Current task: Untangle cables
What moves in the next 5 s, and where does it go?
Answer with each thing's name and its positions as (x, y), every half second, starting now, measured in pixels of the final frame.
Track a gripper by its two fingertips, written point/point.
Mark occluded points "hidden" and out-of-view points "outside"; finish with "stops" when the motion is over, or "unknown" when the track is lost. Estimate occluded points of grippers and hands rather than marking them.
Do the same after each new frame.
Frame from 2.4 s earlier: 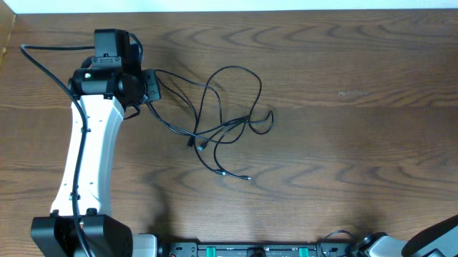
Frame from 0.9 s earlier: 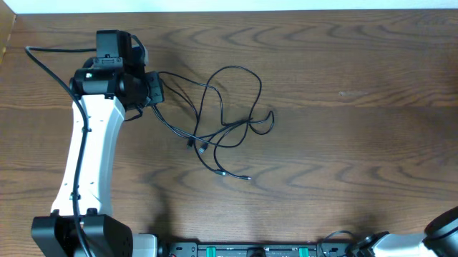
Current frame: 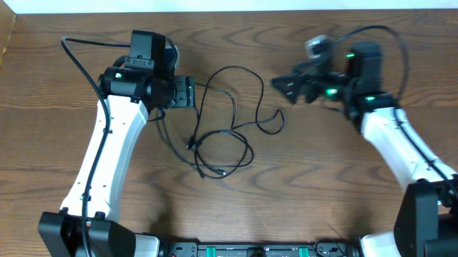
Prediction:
long black cable: (222, 123) (212, 132) (212, 132) (212, 132) (213, 129) (215, 124) (217, 120) (227, 109) (233, 104) (234, 106) (234, 109)
short black cable: (197, 140) (180, 146) (180, 146) (180, 146) (182, 142) (185, 136) (188, 130) (207, 109) (218, 96) stops
robot's left gripper: (168, 94)/(194, 94) (128, 86)/(164, 83) (72, 112)/(105, 94) (70, 115)/(104, 97) stops
robot's right gripper: (267, 83)/(287, 70) (219, 119)/(240, 99) (205, 147)/(225, 122) (198, 186)/(207, 159) (214, 190)/(217, 170) (217, 180)/(217, 180) (222, 163)/(222, 163) (265, 63)/(265, 63) (282, 69)/(282, 69) (230, 126)/(247, 101) (239, 126)/(239, 126)

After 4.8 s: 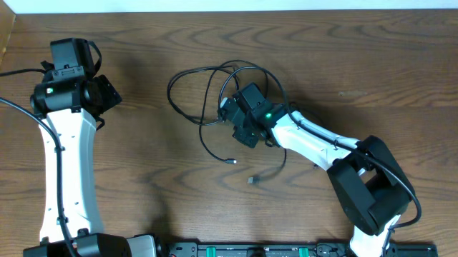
long black cable: (235, 109) (233, 109) (250, 86) (274, 84) (295, 82) (296, 81) (296, 81) (299, 82) (305, 82) (310, 83) (314, 85)
short black cable: (218, 99) (220, 96) (247, 75) (266, 103) (283, 129) (283, 134) (284, 135) (286, 136) (289, 138) stops
robot's left gripper: (70, 115)/(104, 97) (70, 115)/(104, 97) (70, 115)/(104, 97) (70, 115)/(104, 97) (70, 115)/(104, 97) (96, 111)/(127, 93) (160, 96)/(192, 99) (183, 88)/(213, 97) (216, 104)/(238, 121) (236, 83)/(253, 105) (247, 84)/(262, 106)
robot's right gripper: (239, 129)/(241, 127) (235, 114)/(235, 114) (280, 28)/(280, 28) (381, 11)/(381, 11) (377, 15)/(377, 15) (374, 22)/(374, 22) (374, 22)/(374, 22) (382, 23)/(382, 23) (395, 26)/(395, 26) (398, 27)/(398, 27) (412, 33)/(412, 33)

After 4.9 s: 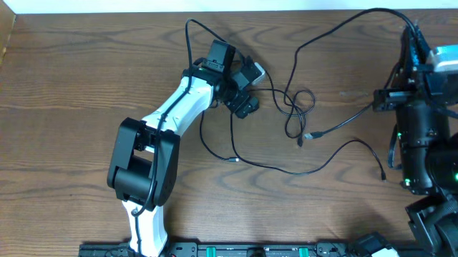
long black cable: (313, 84) (315, 87) (316, 89) (324, 83) (329, 79) (321, 81) (290, 91) (266, 99) (256, 97) stops
short black cable: (291, 140) (293, 141) (290, 140) (278, 134) (272, 131) (272, 129) (266, 120) (247, 110) (246, 107) (240, 105) (233, 99)
robot's left gripper: (243, 86)/(259, 107) (250, 92)/(259, 104) (243, 101)/(244, 102) (205, 95)/(206, 95) (204, 97)/(206, 98) (205, 99)/(206, 99) (214, 76)/(215, 77) (204, 61)/(206, 61) (201, 61)/(202, 61) (199, 61)/(200, 62) (192, 36)/(193, 37)
robot's right gripper: (409, 32)/(409, 32) (413, 37)/(413, 37) (414, 41)/(414, 41) (440, 39)/(440, 39) outside (444, 40)/(444, 40) (318, 39)/(318, 39) (281, 56)/(285, 53) (264, 69)/(298, 48) (241, 103)/(259, 71) (244, 134)/(252, 99)

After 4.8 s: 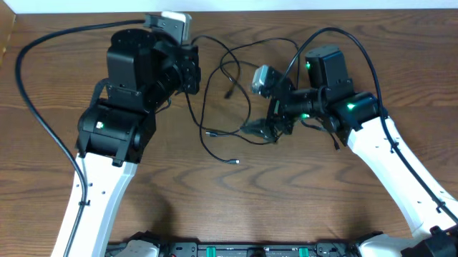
short black cable: (236, 103) (228, 94) (218, 93) (213, 92) (222, 87) (220, 79) (222, 97) (231, 113) (225, 113) (215, 108) (209, 104)
robot's left gripper: (195, 46)/(197, 46) (186, 32)/(187, 32) (176, 27)/(178, 27) (158, 29)/(160, 29) (166, 51)/(167, 52) (196, 71)/(197, 72) (210, 81)/(211, 82) (217, 83)/(218, 84) (218, 82)/(219, 83) (187, 59)/(189, 60) (176, 53)/(181, 56)
robot's right gripper: (242, 128)/(252, 94) (238, 140)/(246, 107) (235, 156)/(240, 135) (244, 137)/(244, 137) (238, 88)/(238, 88) (225, 76)/(225, 76) (222, 71)/(222, 70) (220, 76)/(223, 65) (221, 84)/(221, 79) (235, 96)/(235, 96) (245, 116)/(245, 116)

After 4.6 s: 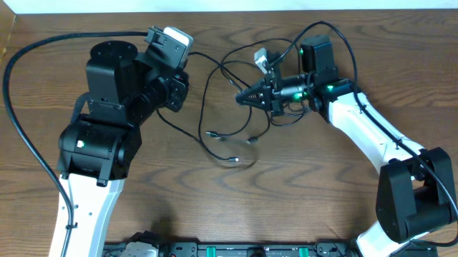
short black cable: (213, 107) (208, 104) (204, 100) (199, 100) (195, 101) (195, 103) (196, 105) (196, 104) (215, 85) (242, 62) (298, 47)
robot's left gripper: (182, 57)/(185, 59) (175, 50)/(180, 53) (176, 44)/(178, 44) (180, 41)/(182, 42) (186, 41)/(187, 42) (185, 39)/(187, 39) (185, 37)/(187, 37) (185, 36)/(187, 35) (169, 42)/(190, 39) (168, 63)/(192, 60) (165, 83)/(195, 79)
robot's right gripper: (238, 99)/(238, 99) (245, 119)/(245, 119) (223, 129)/(223, 129) (214, 126)/(213, 116) (207, 132)/(205, 118) (199, 139)/(197, 126) (195, 134)/(194, 130) (194, 131)/(194, 131) (198, 102)/(198, 102) (229, 64)/(229, 64) (300, 22)/(300, 22)

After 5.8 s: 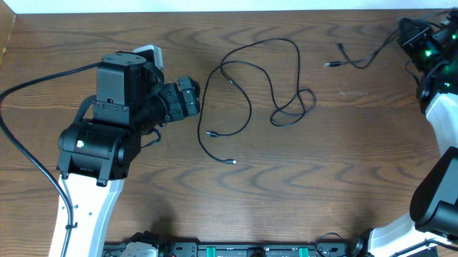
short black cable: (394, 43) (403, 51) (414, 66) (425, 78) (426, 80) (426, 80) (426, 80) (426, 80) (426, 80) (426, 80) (423, 86)
robot's left gripper: (161, 93)/(199, 87) (162, 93)/(200, 86) (168, 93)/(204, 86) (170, 94)/(206, 87) stops
robot's right gripper: (407, 21)/(407, 21) (429, 33)/(429, 33) (433, 59)/(433, 59) outside outside (431, 55)/(437, 75) (387, 44)/(405, 59) (399, 45)/(423, 63) (398, 51)/(417, 72) (402, 51)/(417, 73) (411, 60)/(425, 84)

